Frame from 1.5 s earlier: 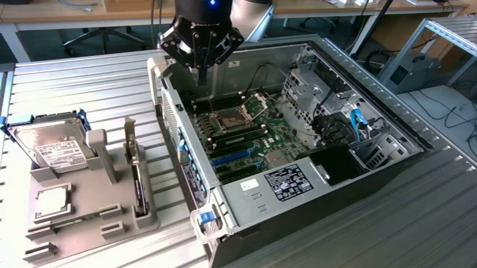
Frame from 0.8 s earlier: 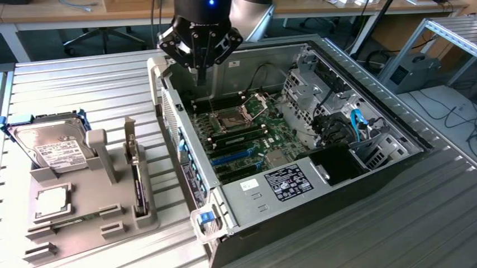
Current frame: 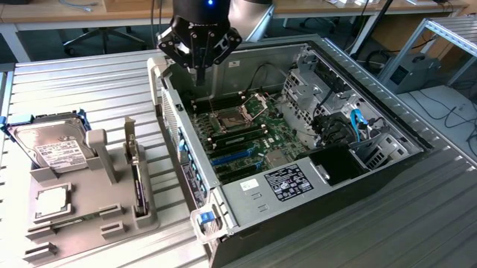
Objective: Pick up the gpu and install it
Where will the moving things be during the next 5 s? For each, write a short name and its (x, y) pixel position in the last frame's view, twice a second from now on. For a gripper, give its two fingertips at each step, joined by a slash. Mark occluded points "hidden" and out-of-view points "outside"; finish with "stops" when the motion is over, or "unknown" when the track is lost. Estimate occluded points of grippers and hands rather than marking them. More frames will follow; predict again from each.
gripper: (244, 80)/(243, 80) (243, 80)/(242, 80) (242, 80)/(241, 80) (241, 80)/(240, 80) (239, 80)/(238, 80) (237, 80)/(236, 80) (236, 80)/(235, 80) (235, 81)/(234, 81) (234, 81)/(233, 81) (232, 81)/(231, 81) (230, 81)/(229, 81)

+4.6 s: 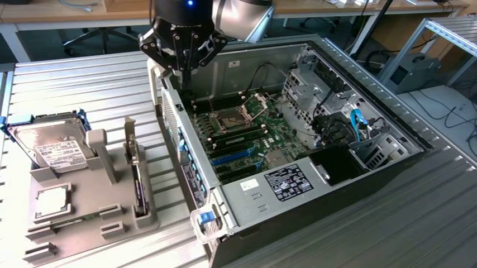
gripper: (231, 81)/(230, 81) (229, 81)/(228, 81) (228, 81)/(227, 81) (227, 81)/(226, 81) (226, 81)/(225, 81) (225, 82)/(224, 82) (222, 82)/(221, 82) (219, 82)/(218, 82) (216, 82)/(215, 83) (214, 84)/(213, 84) (211, 86)/(210, 86)

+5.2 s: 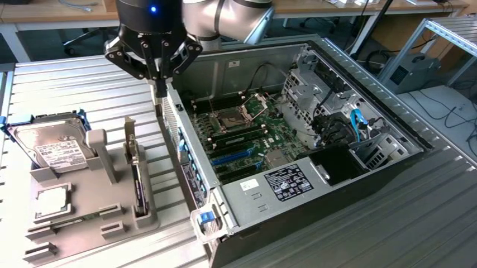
gripper: (210, 87)/(209, 87) (207, 89)/(206, 89) (205, 91)/(204, 91) (203, 93)/(202, 93) (202, 96)/(201, 96) (201, 98)/(200, 98) (199, 100)/(198, 100) (199, 102)/(197, 102) (196, 106)/(195, 106) (194, 110)/(193, 110) (193, 114)/(192, 114)

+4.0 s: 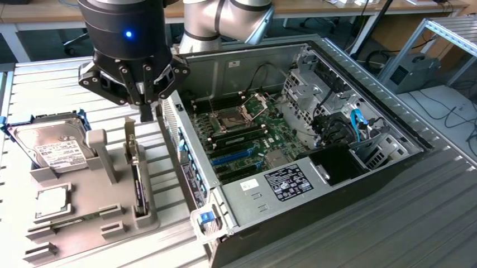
gripper: (196, 106)/(195, 106) (194, 110)/(193, 110) (193, 114)/(192, 114) (192, 118)/(191, 118) (192, 122)/(190, 122) (191, 125)/(189, 125) (189, 127)/(188, 128) stops

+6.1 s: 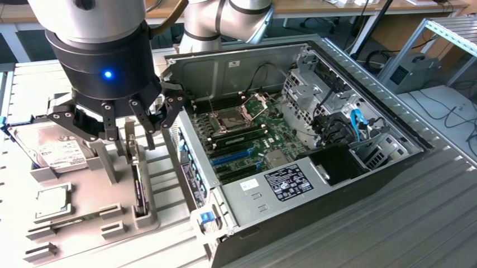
gripper: (197, 129)/(174, 132) (197, 132)/(174, 134) (196, 132)/(174, 135) (196, 135)/(174, 137) (195, 139)/(174, 141) (195, 143)/(174, 145) (195, 145)/(175, 148) (195, 147)/(175, 149) stops

